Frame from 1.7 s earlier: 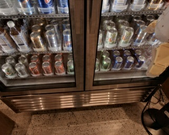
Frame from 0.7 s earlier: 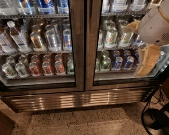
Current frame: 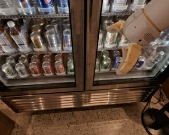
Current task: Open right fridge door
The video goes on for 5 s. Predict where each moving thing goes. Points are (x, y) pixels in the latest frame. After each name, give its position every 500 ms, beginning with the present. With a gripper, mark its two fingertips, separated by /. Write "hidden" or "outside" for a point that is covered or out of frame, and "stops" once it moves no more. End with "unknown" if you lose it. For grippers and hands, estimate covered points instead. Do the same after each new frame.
robot gripper: (108, 30)/(118, 73) (108, 25)/(112, 64) (108, 20)/(107, 55) (106, 16)/(104, 49) (104, 10)/(102, 42) (103, 9)/(101, 41) (101, 6)/(98, 37) (93, 10)/(94, 37) (91, 13)/(93, 38) (90, 14)/(89, 35) (89, 15)/(88, 31)

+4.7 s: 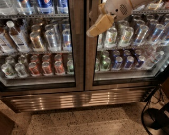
robot gripper: (90, 15)/(88, 34) (89, 15)/(89, 29) (89, 15)/(90, 24) (89, 16)/(90, 20) (89, 16)/(90, 19) stops

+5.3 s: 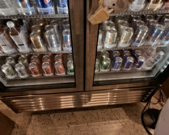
robot gripper: (88, 16)/(89, 19) (88, 16)/(89, 19) (88, 16)/(90, 19) (89, 15)/(90, 18) (90, 14)/(91, 18) (90, 14)/(91, 17) (91, 14)/(91, 17) (91, 13)/(92, 17) (91, 14)/(91, 17) (90, 14)/(91, 18) (89, 14)/(90, 18)

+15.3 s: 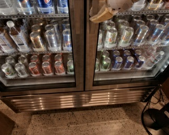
robot gripper: (90, 13)/(90, 19) (91, 12)/(91, 19) (91, 12)/(91, 19) (91, 12)/(91, 19) (91, 11)/(91, 19) (92, 11)/(91, 19) (92, 11)/(91, 19) (92, 10)/(91, 19) stops

